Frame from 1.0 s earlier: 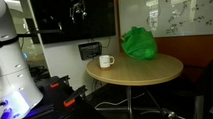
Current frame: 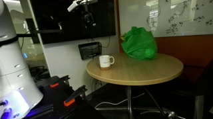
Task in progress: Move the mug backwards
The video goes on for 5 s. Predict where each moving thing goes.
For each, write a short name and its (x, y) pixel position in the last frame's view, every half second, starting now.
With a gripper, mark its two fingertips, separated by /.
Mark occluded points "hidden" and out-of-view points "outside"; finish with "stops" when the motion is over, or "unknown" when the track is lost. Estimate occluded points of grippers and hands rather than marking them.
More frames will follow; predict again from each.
white mug with brown base: (106, 62) (106, 62) (106, 62) (106, 62) (106, 62) (106, 62) (108, 57) (114, 58) (120, 59) (124, 59) (125, 59)
gripper: (95, 29)/(89, 31) (100, 42)/(97, 41) (102, 53)/(101, 50) (104, 60)/(104, 57) (105, 63)/(105, 62) (105, 63)/(105, 63) (108, 58)/(108, 58) (119, 57)/(119, 56) (121, 60)/(121, 59) (123, 60)/(123, 60) (124, 60)/(124, 60)

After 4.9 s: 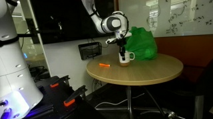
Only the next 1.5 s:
gripper: (124, 60)/(124, 60) (124, 60)/(124, 60) (125, 59)/(126, 57) (121, 49)/(122, 46)

